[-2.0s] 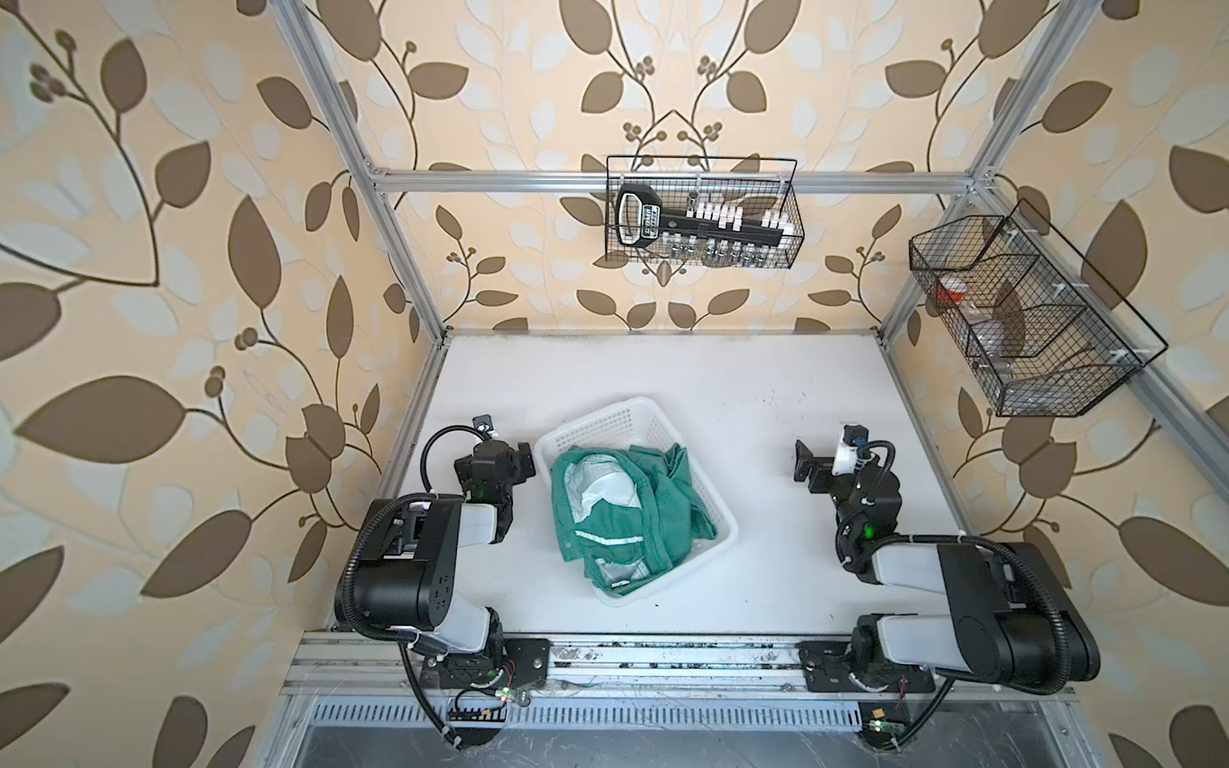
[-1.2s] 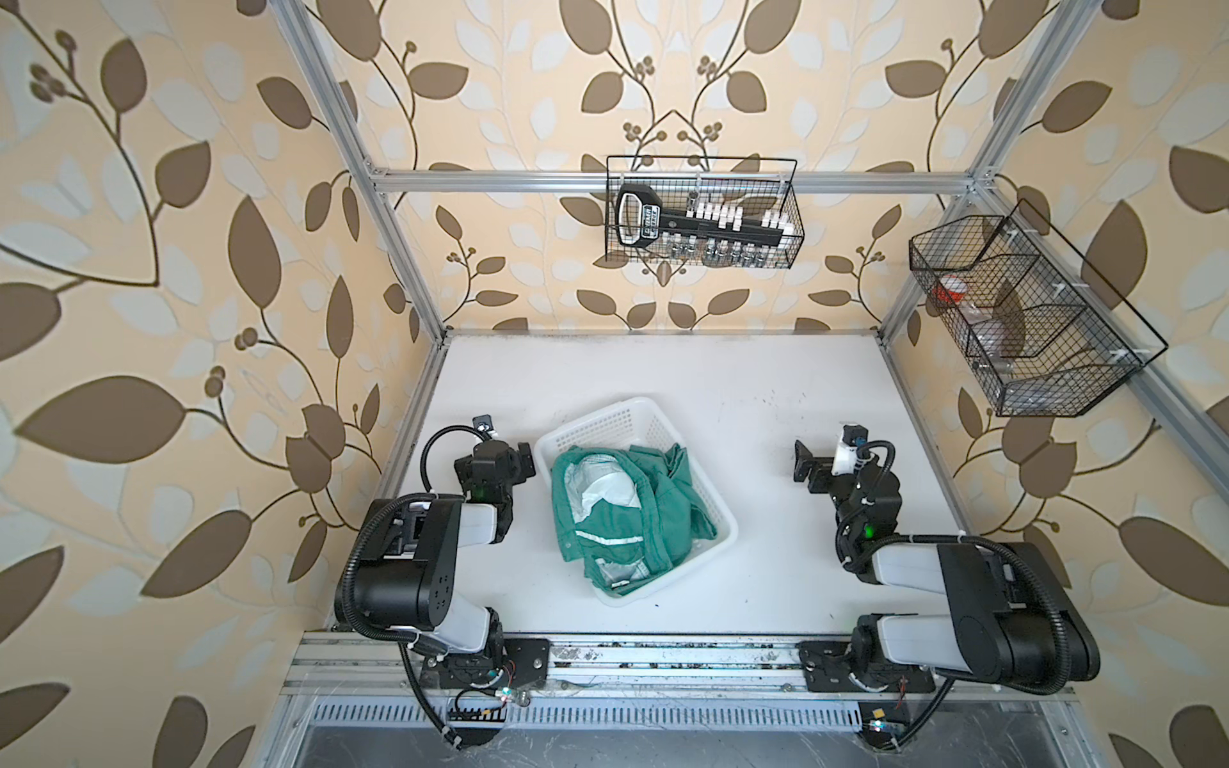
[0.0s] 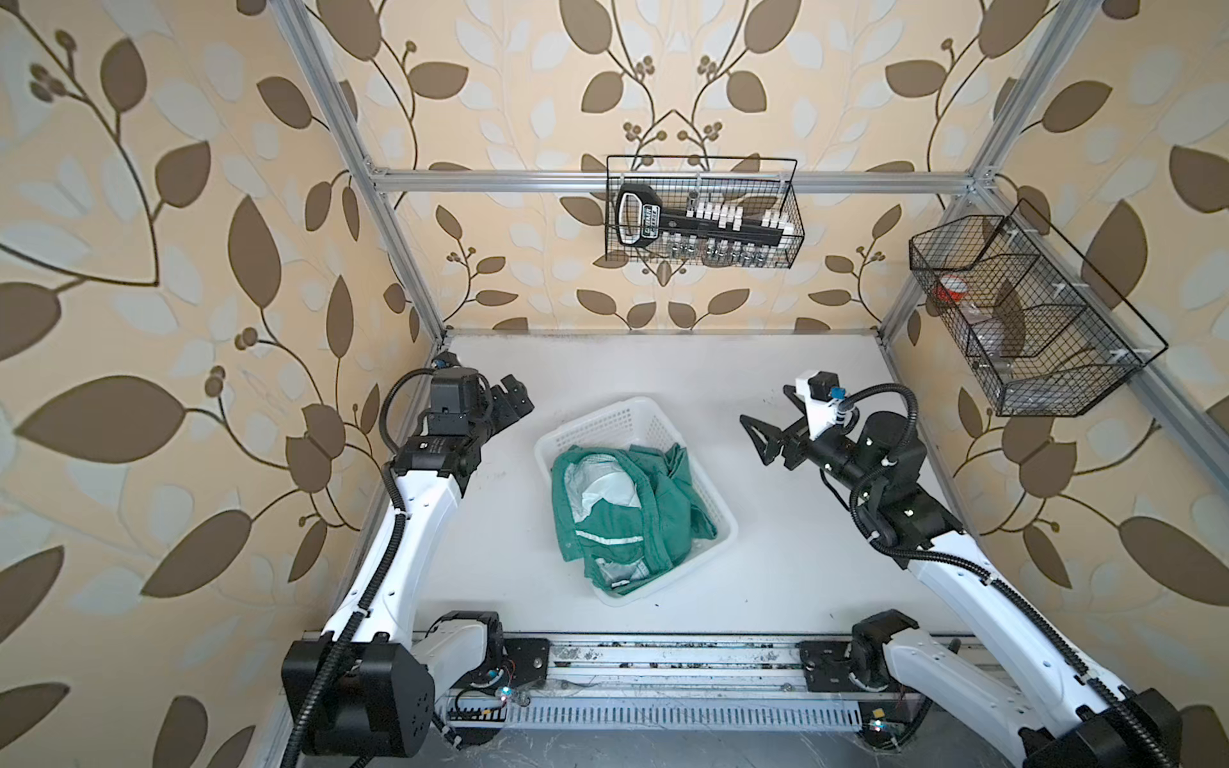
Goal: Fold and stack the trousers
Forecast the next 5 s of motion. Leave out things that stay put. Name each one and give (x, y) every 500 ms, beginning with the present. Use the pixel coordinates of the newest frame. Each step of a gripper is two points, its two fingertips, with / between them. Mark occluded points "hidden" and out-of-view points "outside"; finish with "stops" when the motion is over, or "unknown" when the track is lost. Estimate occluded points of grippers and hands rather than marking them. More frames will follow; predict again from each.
white plastic basket: (636, 499) (636, 499) (636, 499) (633, 498) (631, 496) (629, 494) (622, 485) (609, 463) (578, 424) (570, 388) (547, 363)
green trousers: (626, 513) (626, 513) (626, 513) (625, 504) (624, 495) (665, 459) (724, 417) (766, 396) (874, 367) (789, 434) (739, 486)
robot's left gripper: (480, 414)/(522, 388) (524, 462)/(563, 439) (524, 487)/(563, 463) (524, 489)/(563, 465) (519, 494)/(557, 468) (526, 487)/(548, 468) (544, 479)/(548, 476) (529, 472)/(532, 468) (499, 454)/(501, 449) (503, 422)/(504, 418) (494, 399)/(495, 395)
robot's right gripper: (742, 418)/(781, 391) (685, 511)/(708, 465) (644, 530)/(658, 483) (630, 529)/(645, 494) (632, 499)/(635, 494) (695, 416)/(699, 411) (749, 391)/(754, 385) (836, 356)/(844, 352) (938, 343)/(950, 343) (818, 400)/(826, 397) (745, 469)/(750, 466)

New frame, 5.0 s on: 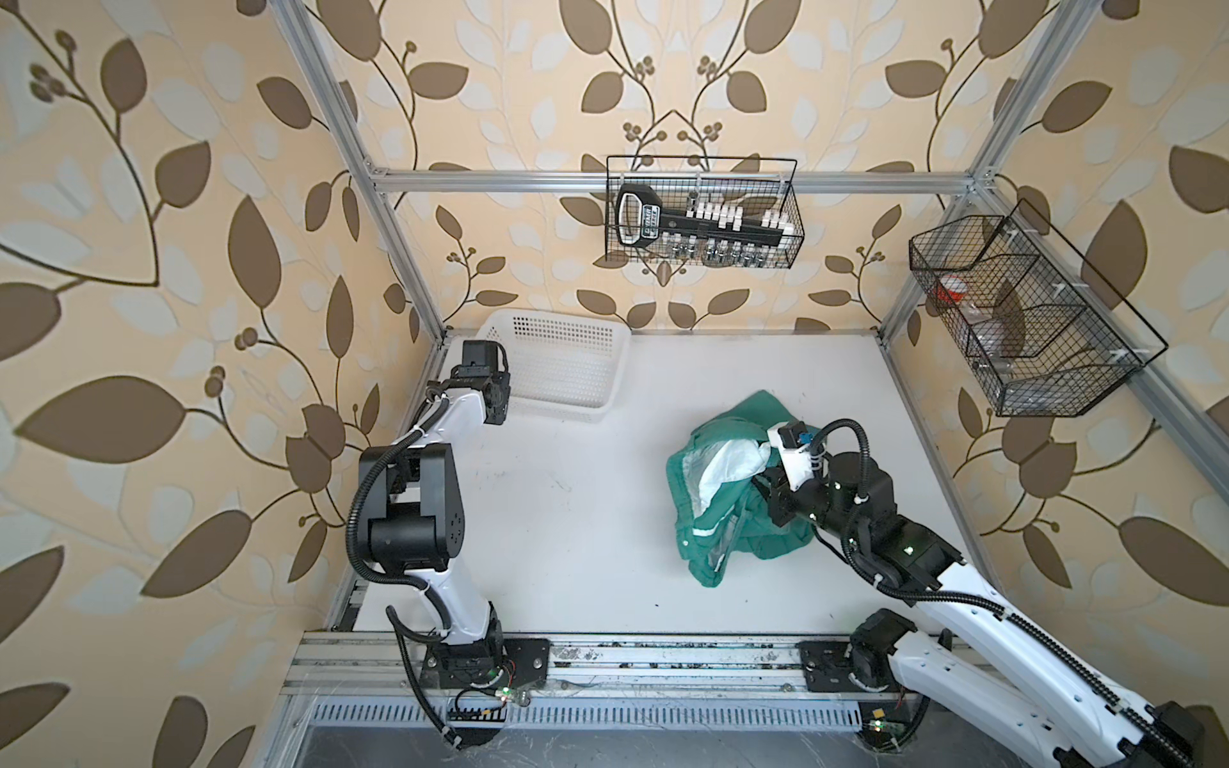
green trousers: (739, 486) (729, 500) (722, 508) (719, 509) (720, 509) (721, 509) (721, 508) (720, 508) (719, 507) (709, 501) (693, 490)
robot's left gripper: (494, 399)/(495, 395) (485, 388)/(486, 380) (488, 407)/(497, 368) (522, 431)/(556, 397) (617, 511)/(666, 503) (602, 547)/(649, 541) (599, 540)/(631, 531) (612, 529)/(637, 523) (628, 524)/(629, 523) (566, 418)/(567, 418) (532, 358)/(533, 358)
robot's right gripper: (745, 469)/(750, 466) (709, 507)/(713, 504) (676, 517)/(690, 500) (716, 471)/(739, 453) (740, 495)/(772, 490) (703, 541)/(728, 523) (693, 552)/(706, 542) (729, 519)/(730, 518) (737, 522)/(738, 522) (667, 516)/(668, 515) (637, 466)/(637, 466)

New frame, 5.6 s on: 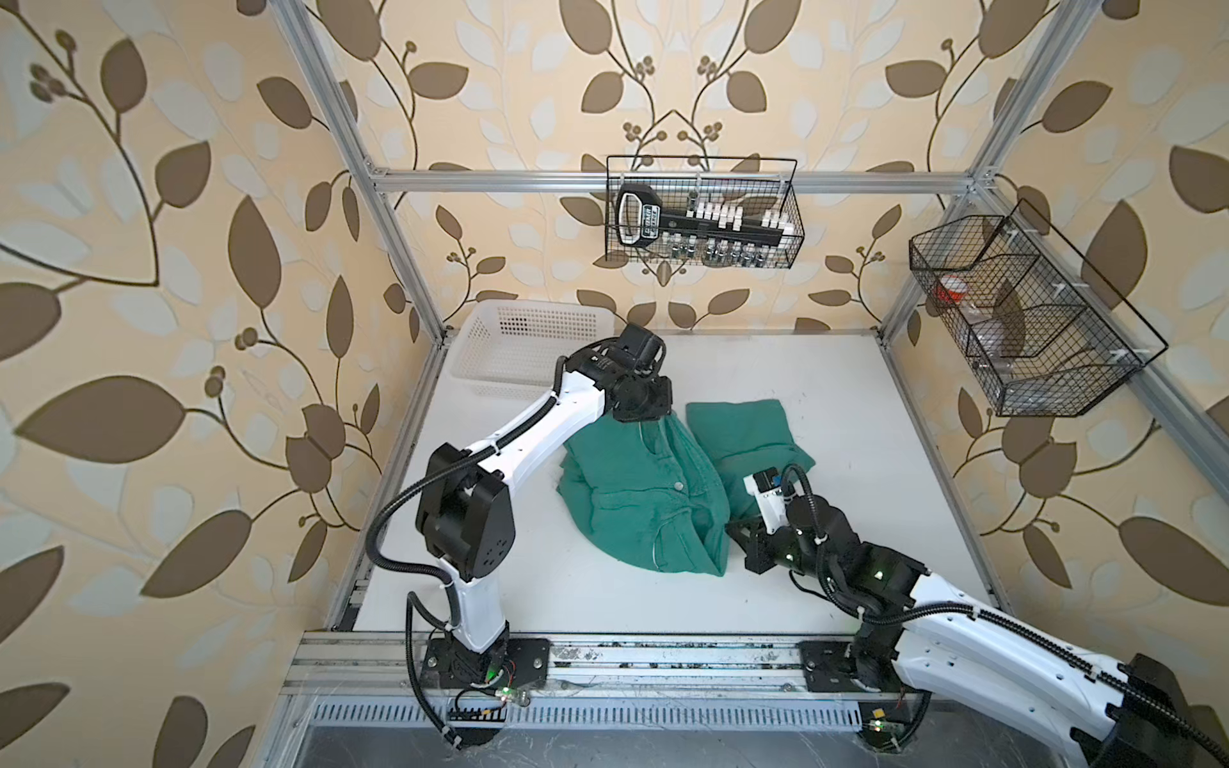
green trousers: (676, 478) (678, 478) (678, 478) (677, 477) (677, 473) (683, 471) (693, 472) (695, 468) (696, 465) stops
robot's left gripper: (662, 409)/(663, 408) (674, 410)/(675, 410) (675, 411)/(676, 411) (680, 408)/(681, 407) (682, 391)/(683, 391) (652, 374)/(694, 367) (560, 478)/(606, 470) (615, 538)/(656, 530) (641, 537)/(669, 531) (641, 521)/(668, 515) (641, 509)/(642, 509)
robot's right gripper: (726, 529)/(726, 529) (708, 552)/(728, 540) (705, 575)/(733, 560) (698, 560)/(706, 555) (696, 534)/(697, 533) (708, 469)/(708, 468) (715, 411)/(716, 410) (718, 395)/(719, 395) (724, 391)/(725, 391) stops

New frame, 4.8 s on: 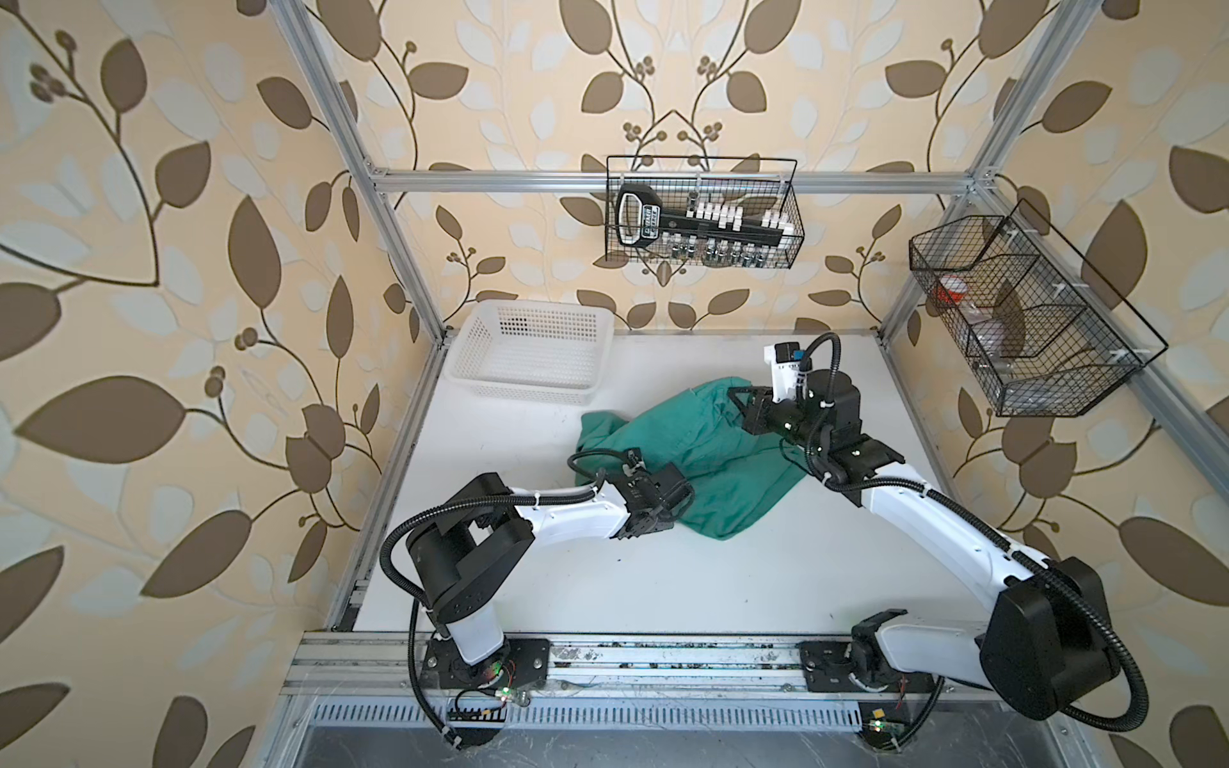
green trousers: (699, 461) (697, 449) (671, 431) (625, 395) (634, 418) (664, 463) (679, 486) (682, 493) (679, 492) (699, 507) (722, 511)
robot's left gripper: (640, 513)/(651, 511) (606, 489)/(607, 489) (505, 394)/(506, 394) (471, 333)/(472, 333) (516, 387)/(518, 387) (597, 520)/(598, 520) (573, 531)/(578, 532) (551, 515)/(592, 516) (515, 484)/(557, 470) (538, 458)/(577, 446) (592, 448)/(626, 445)
robot's right gripper: (730, 390)/(731, 390) (751, 383)/(752, 383) (805, 309)/(806, 308) (766, 307)/(767, 307) (827, 345)/(828, 346) (835, 491)/(841, 496) (865, 497)/(887, 522) (790, 489)/(814, 505) (786, 482)/(807, 499) (828, 471)/(847, 492) (848, 473)/(868, 496)

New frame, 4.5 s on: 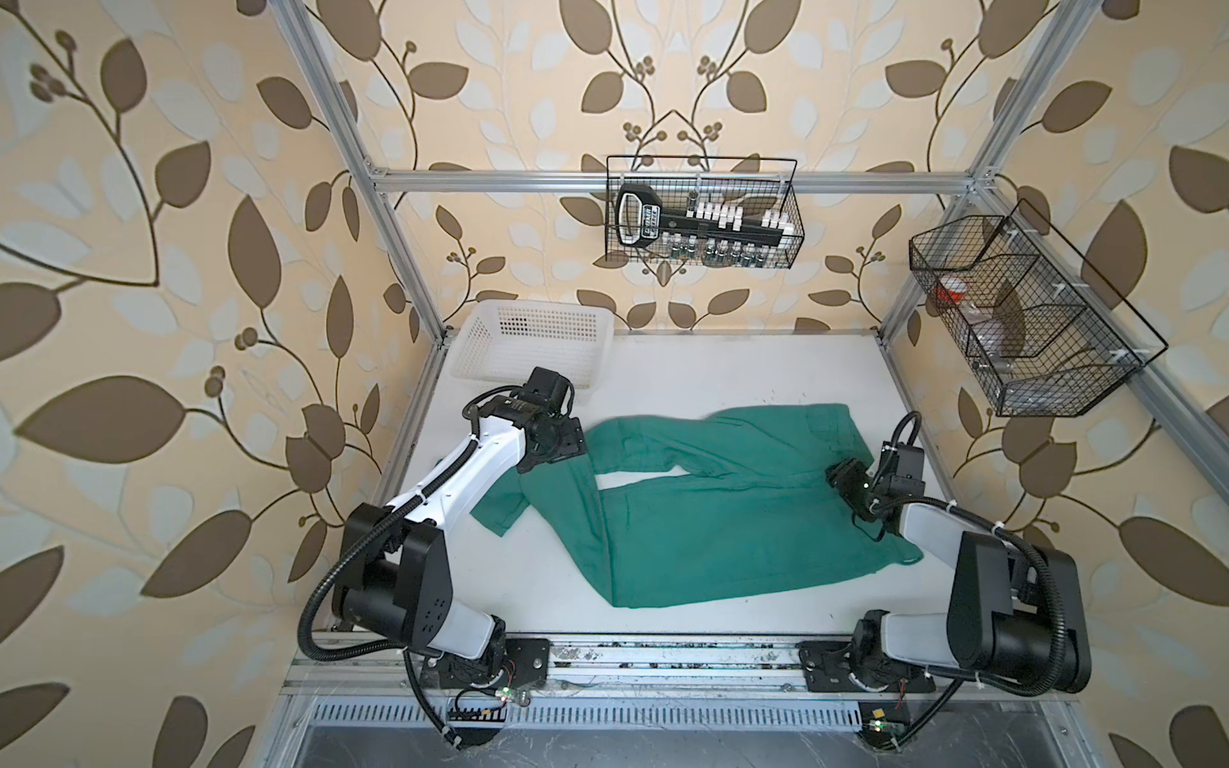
robot's left gripper: (538, 458)/(577, 446) (592, 448)/(626, 445) (591, 463)/(608, 463) (589, 460)/(589, 460) (586, 457)/(609, 456) (592, 460)/(594, 460) (582, 451)/(583, 452) (583, 459)/(606, 458) (586, 462)/(597, 462) (589, 458)/(590, 458) (540, 451)/(541, 451)
robot's right gripper: (828, 471)/(847, 492) (848, 473)/(868, 496) (793, 453)/(817, 469) (734, 450)/(758, 460) (709, 444)/(733, 451) (699, 437)/(723, 444) (698, 433)/(720, 440) (680, 435)/(701, 441) (673, 438)/(694, 443) (677, 433)/(700, 439) (695, 421)/(719, 429)

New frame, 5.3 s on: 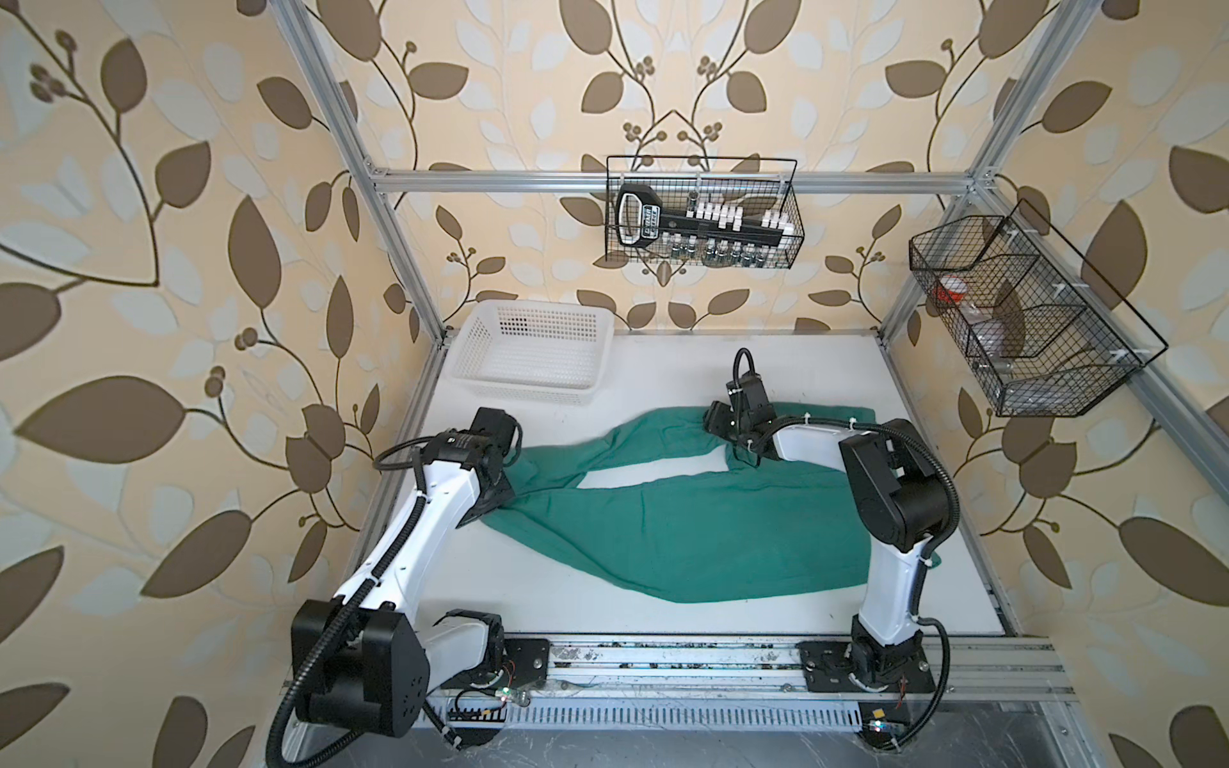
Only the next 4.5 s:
green trousers: (718, 505) (704, 507) (689, 509) (689, 509) (689, 509) (689, 509) (689, 509) (682, 501) stops
robot's left gripper: (474, 507)/(475, 506) (451, 558)/(452, 557) (431, 555)/(450, 521) (486, 503)/(526, 488) (494, 486)/(527, 491) (508, 494)/(509, 494) (476, 474)/(477, 474) (418, 486)/(419, 485) (396, 496)/(415, 493) (421, 489)/(459, 473)
robot's right gripper: (706, 416)/(730, 426) (720, 412)/(743, 423) (717, 386)/(741, 396) (679, 494)/(703, 492) (674, 534)/(700, 528) (667, 532)/(694, 525) (622, 520)/(649, 510) (640, 497)/(668, 490) (629, 508)/(655, 500) (638, 531)/(662, 519)

